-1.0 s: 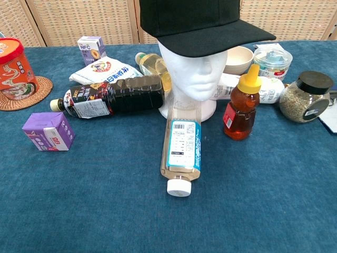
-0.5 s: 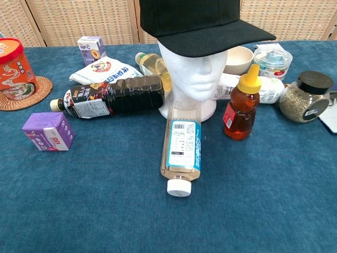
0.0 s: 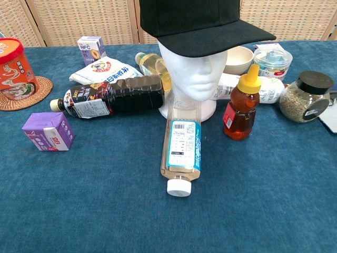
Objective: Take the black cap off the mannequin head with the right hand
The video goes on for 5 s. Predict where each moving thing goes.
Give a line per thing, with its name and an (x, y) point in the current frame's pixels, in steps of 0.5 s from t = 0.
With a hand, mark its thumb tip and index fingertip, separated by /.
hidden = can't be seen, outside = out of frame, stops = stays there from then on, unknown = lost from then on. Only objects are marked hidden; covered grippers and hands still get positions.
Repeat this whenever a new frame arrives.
black baseball cap: (199, 18) (199, 18) (199, 18) (199, 18) (199, 18) (200, 24) (202, 6) (206, 0) (218, 0) (239, 0) (274, 1)
right robot hand: outside outside (312, 68)/(298, 0) (269, 65)/(237, 0) (244, 56)/(218, 21) (233, 51)/(218, 41) (231, 25)/(216, 20) (232, 0)/(219, 0) outside outside outside

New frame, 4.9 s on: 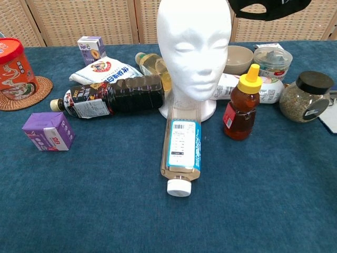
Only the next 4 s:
black baseball cap: (267, 0) (299, 5) (317, 18) (322, 37) (320, 49) (317, 52) stops

